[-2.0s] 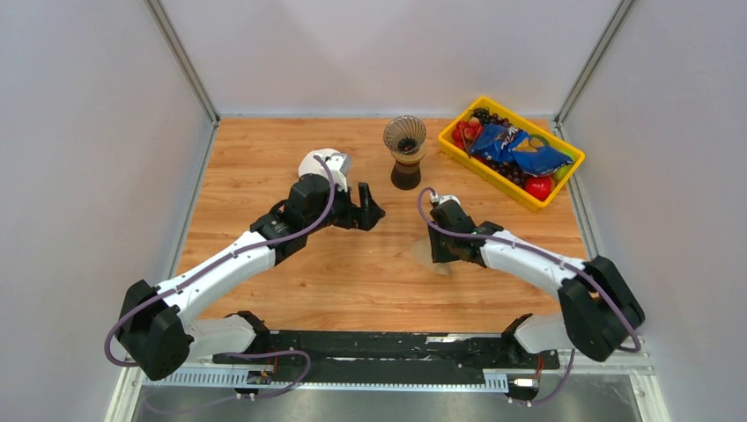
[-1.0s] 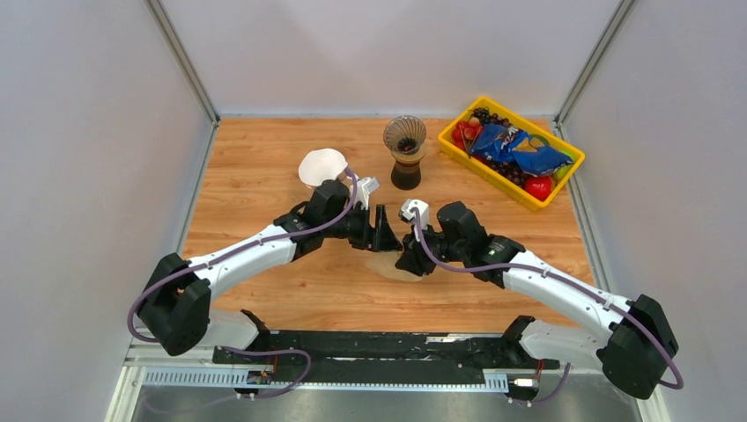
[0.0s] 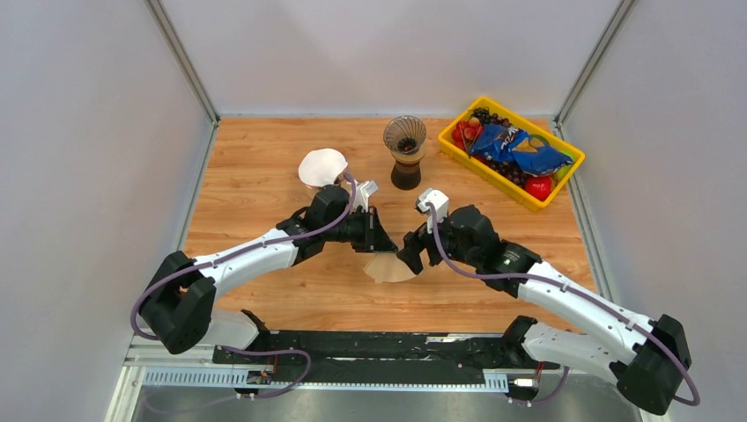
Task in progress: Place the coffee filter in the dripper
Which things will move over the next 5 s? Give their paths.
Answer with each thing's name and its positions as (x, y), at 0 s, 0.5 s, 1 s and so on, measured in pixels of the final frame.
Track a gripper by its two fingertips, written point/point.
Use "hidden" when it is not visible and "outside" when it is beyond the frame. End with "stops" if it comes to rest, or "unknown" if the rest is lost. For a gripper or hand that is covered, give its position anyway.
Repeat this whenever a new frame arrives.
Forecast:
brown paper coffee filter: (389, 267) (386, 243) (385, 239) (387, 236) (387, 235) (386, 236) (384, 239) (384, 241) (384, 240) (380, 233) (376, 228)
robot's left gripper: (397, 249)/(397, 249) (386, 225)/(386, 225) (382, 219)/(382, 219) (385, 217)/(385, 217) (385, 216)/(385, 216) (385, 217)/(385, 217) (383, 220)/(383, 220) (382, 221)/(382, 221) (382, 222)/(382, 222) (372, 214)/(372, 214) (367, 211)/(367, 211)
robot's right gripper: (398, 254)/(420, 233) (424, 245)/(454, 239) (410, 248)/(436, 241) (408, 243)/(435, 238) (407, 238)/(433, 232) (402, 236)/(428, 229) (399, 244)/(426, 234) (400, 249)/(427, 236) (399, 251)/(425, 238) (391, 255)/(414, 243) (384, 248)/(405, 239)

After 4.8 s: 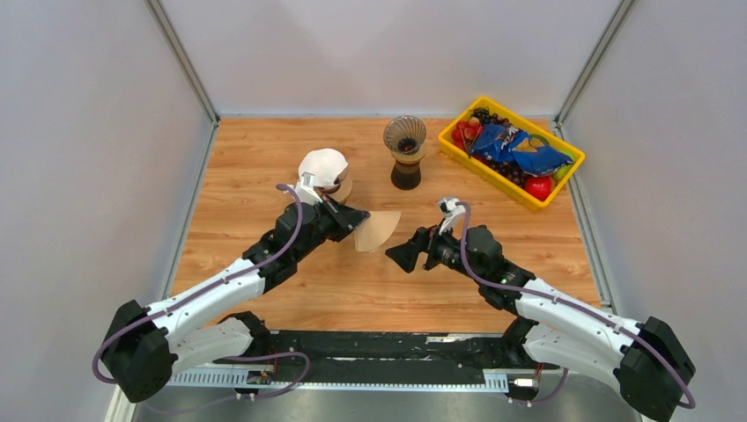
robot's right gripper: (386, 251)/(407, 241) (386, 246)/(409, 238) (383, 235)/(407, 228) (381, 241)/(404, 229) (388, 254)/(405, 237) (380, 252)/(395, 237) (377, 248)/(395, 237) (375, 250)/(391, 236) (376, 246)/(392, 233) (374, 245)/(392, 233) (398, 229)/(419, 222)

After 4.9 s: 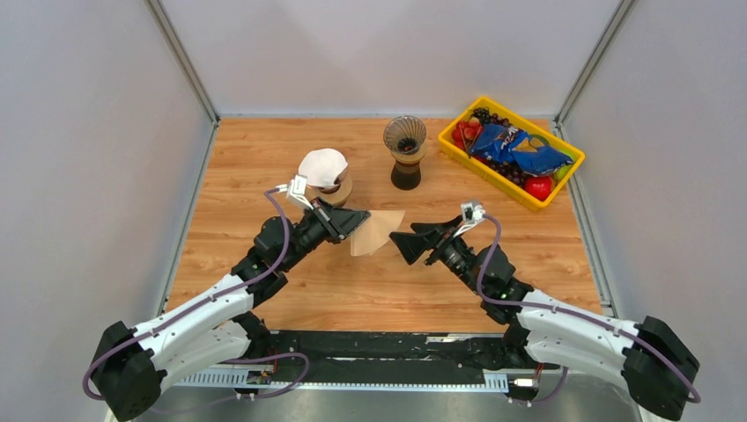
robot's left gripper: (368, 211)/(368, 211) (372, 214)/(372, 214) (372, 214)/(372, 214) (372, 214)/(372, 214) (372, 214)/(372, 214) (375, 217)/(375, 217) (382, 222)/(382, 222) (377, 217)/(377, 217) stops
robot's right gripper: (392, 232)/(411, 224) (413, 221)/(437, 221) (412, 218)/(435, 216) (409, 220)/(432, 216) (408, 220)/(431, 215) (402, 222)/(425, 217) (393, 227)/(415, 220) (417, 217)/(443, 216) (417, 220)/(444, 219) (416, 225)/(443, 223) (414, 228)/(441, 225)

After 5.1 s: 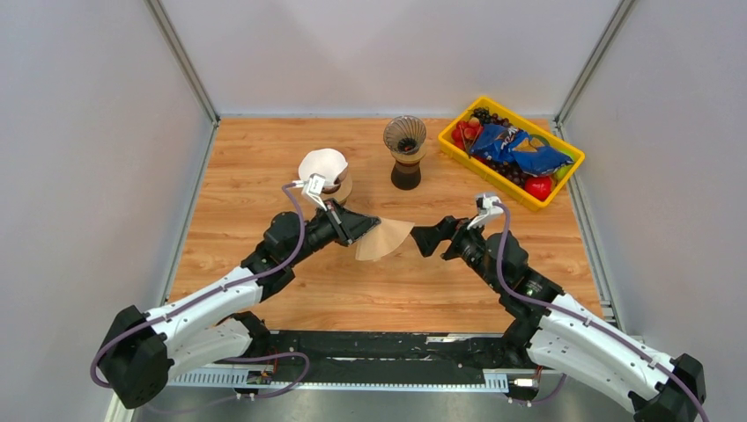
brown paper coffee filter: (382, 238) (385, 244) (386, 248) (385, 248) (385, 251) (384, 267) (383, 283) (383, 284) (384, 268) (384, 241) (387, 235)
robot's left gripper: (378, 218)/(378, 218) (388, 223)/(388, 223) (393, 227)/(393, 227) (391, 226)/(391, 226) (391, 229)/(392, 230) (379, 238)/(390, 260) (379, 258)/(385, 280) (388, 270)/(388, 270) (393, 260)/(393, 260) (381, 229)/(381, 229) (382, 226)/(382, 226)
robot's right gripper: (411, 229)/(437, 224) (390, 233)/(409, 219) (384, 236)/(401, 223) (394, 243)/(401, 237) (397, 242)/(397, 242) (394, 267)/(394, 267) (389, 274)/(389, 274) (388, 274)/(389, 271) (400, 246)/(423, 225) (432, 247)/(459, 235) (410, 251)/(429, 234)

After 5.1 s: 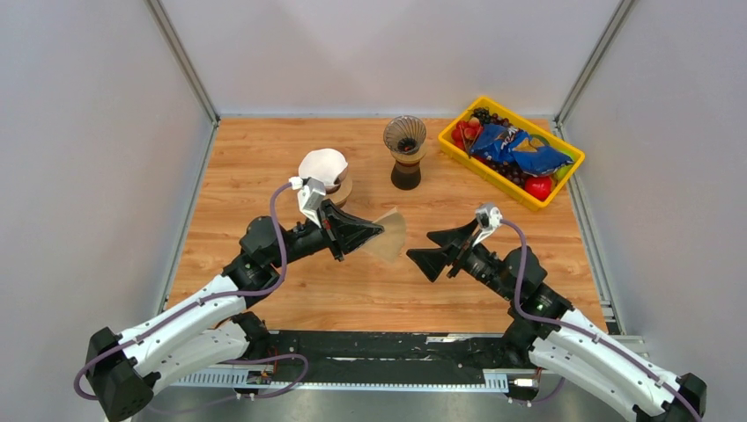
brown paper coffee filter: (388, 235) (389, 239) (391, 242) (395, 253) (400, 260) (402, 251) (402, 237) (404, 229) (411, 226) (414, 223) (412, 220)
robot's left gripper: (383, 226)/(383, 226) (385, 230)/(385, 230) (386, 232)/(386, 232) (394, 241)/(394, 241) (399, 253)/(399, 253) (399, 251)/(399, 251) (398, 232)/(400, 259) (377, 201)/(399, 213) (399, 205)/(425, 214) (402, 210)/(424, 219) (385, 213)/(407, 218)
robot's right gripper: (407, 251)/(426, 235) (404, 250)/(423, 234) (404, 251)/(421, 233) (396, 256)/(410, 233) (395, 260)/(400, 242) (399, 252)/(399, 252) (402, 246)/(402, 246) (412, 224)/(412, 224) (412, 228)/(412, 228) (415, 228)/(415, 228) (417, 225)/(417, 225)

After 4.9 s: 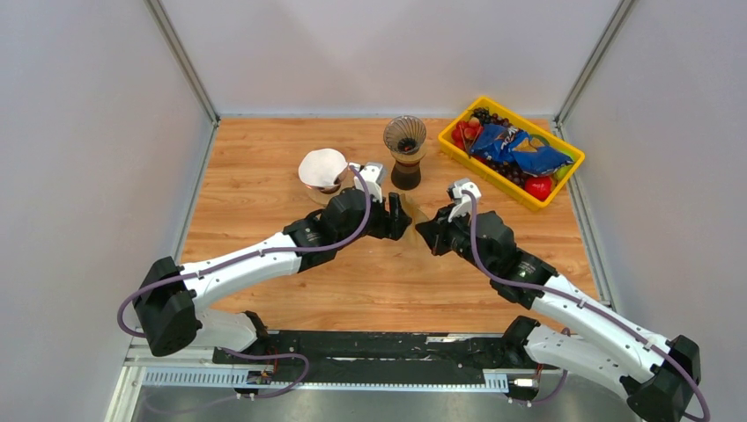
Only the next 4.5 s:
brown paper coffee filter: (413, 220) (407, 219) (410, 221) (407, 222) (408, 225) (407, 225) (414, 219) (423, 177) (408, 145) (403, 136)
robot's left gripper: (388, 213)/(411, 219) (391, 212)/(395, 213) (396, 213)/(396, 213) (398, 221)/(398, 221) (402, 223)/(402, 223) (393, 217)/(393, 217) (379, 213)/(405, 225) (355, 202)/(384, 220) (314, 202)/(347, 209) (307, 203)/(342, 208)
robot's right gripper: (417, 225)/(417, 225) (418, 224)/(418, 224) (426, 218)/(426, 218) (417, 218)/(432, 215) (414, 218)/(419, 217) (421, 217)/(421, 217) (420, 214)/(420, 214) (437, 173)/(437, 173) (410, 137)/(410, 137) (414, 131)/(414, 131)

